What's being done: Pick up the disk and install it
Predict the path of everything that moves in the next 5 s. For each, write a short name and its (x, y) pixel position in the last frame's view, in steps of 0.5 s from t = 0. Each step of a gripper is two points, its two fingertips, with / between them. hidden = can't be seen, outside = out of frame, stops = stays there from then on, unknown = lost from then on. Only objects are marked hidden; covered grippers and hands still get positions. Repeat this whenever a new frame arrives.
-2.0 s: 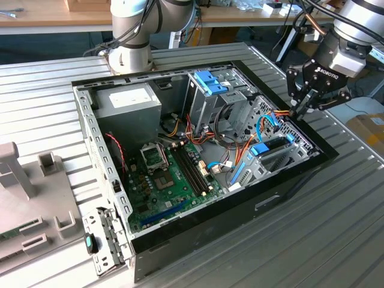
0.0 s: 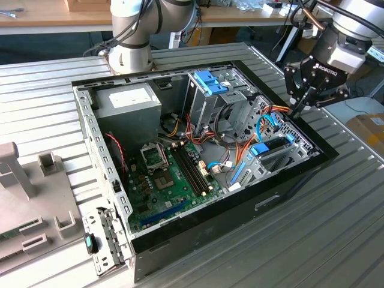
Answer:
black SATA power connector with coloured wires: (289, 112) (285, 115) (283, 116) (281, 118) (281, 118) (281, 118) (281, 118) (281, 118) stops
gripper: (293, 111)/(296, 112) (289, 114)/(292, 115) (285, 116)/(288, 117) (284, 117)/(288, 119) (284, 118)/(287, 119) stops

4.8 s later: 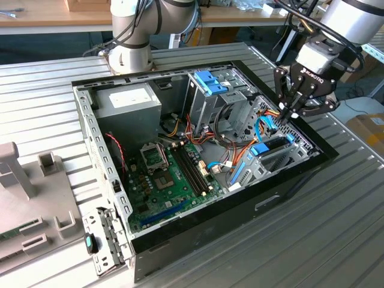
black SATA power connector with coloured wires: (280, 119) (278, 120) (277, 122) (276, 124) (276, 126) (275, 129) (273, 133) stops
gripper: (283, 118)/(286, 120) (281, 120)/(284, 122) (280, 121)/(282, 123) (280, 124)/(282, 127) (280, 126)/(283, 129) (280, 132)/(283, 134) (277, 134)/(279, 136) stops

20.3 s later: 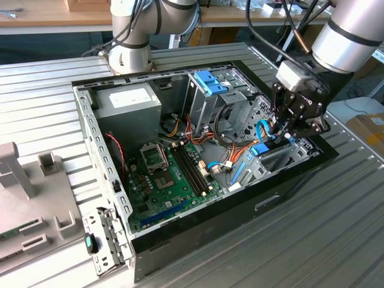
gripper: (275, 133)/(281, 141) (282, 123)/(288, 130) (291, 110)/(298, 117) (291, 109)/(298, 117) (291, 109)/(298, 116) (291, 109)/(299, 116) (294, 111)/(301, 119) (289, 121)/(296, 129) (285, 127)/(292, 134) (280, 128)/(287, 135) (280, 126)/(286, 133)

